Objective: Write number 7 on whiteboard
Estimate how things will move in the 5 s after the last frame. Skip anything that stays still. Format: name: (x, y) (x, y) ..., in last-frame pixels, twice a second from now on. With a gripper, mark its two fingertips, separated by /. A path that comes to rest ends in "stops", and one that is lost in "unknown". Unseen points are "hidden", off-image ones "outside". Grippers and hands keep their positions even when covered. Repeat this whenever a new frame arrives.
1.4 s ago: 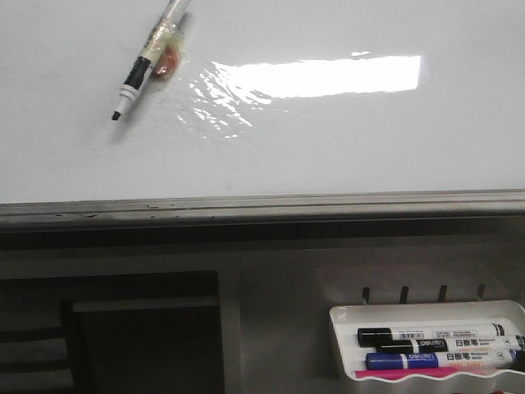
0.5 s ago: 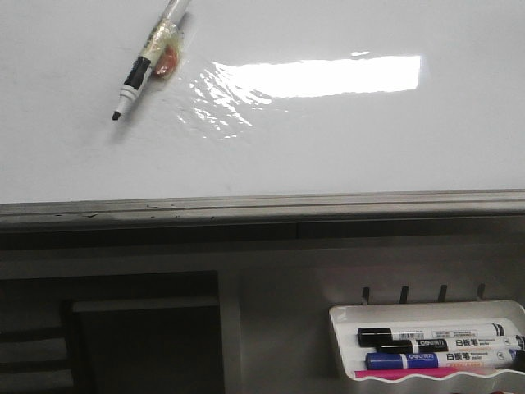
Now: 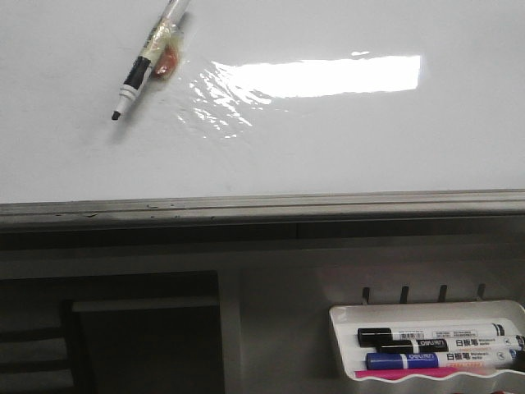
black marker with taped red magnet: (153, 54) (153, 54) (153, 54) (153, 54) (153, 54) (153, 54) (152, 51) (139, 41) (258, 58) (293, 36) (322, 16)
left gripper: outside outside outside outside outside (180, 77)/(131, 72) (164, 79)/(130, 73) (132, 76)/(113, 67) (219, 116)/(196, 89) (261, 92)/(235, 68) (295, 71)/(268, 48)

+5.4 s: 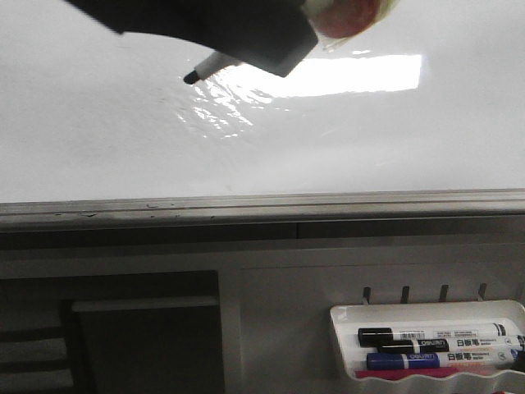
black marker with taped red magnet: (322, 10) (269, 4) (260, 4) (251, 4) (252, 7) (288, 24) (325, 41) (329, 63) (322, 35) (319, 25) (320, 18)
left gripper: (299, 59)/(272, 37) outside outside outside outside outside outside outside (302, 33)/(267, 48) (318, 48)/(275, 53) (326, 59)/(277, 66)
right gripper: outside outside outside outside outside outside (350, 27)/(369, 41) (353, 39)/(375, 58) outside outside outside

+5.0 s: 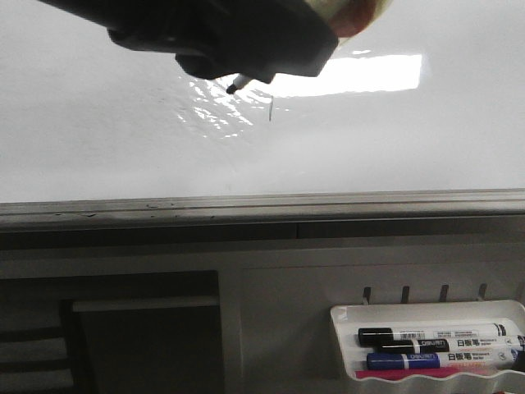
black marker with taped red magnet: (320, 18) (258, 14) (129, 10) (87, 29) (103, 42) (98, 39) (95, 30) stops
left gripper: (326, 59)/(277, 66) (284, 32)/(240, 29) (158, 15)/(121, 17) (106, 45)/(74, 51) (117, 67)/(87, 71) (121, 61)/(78, 67) (149, 29)/(57, 43) outside outside outside outside

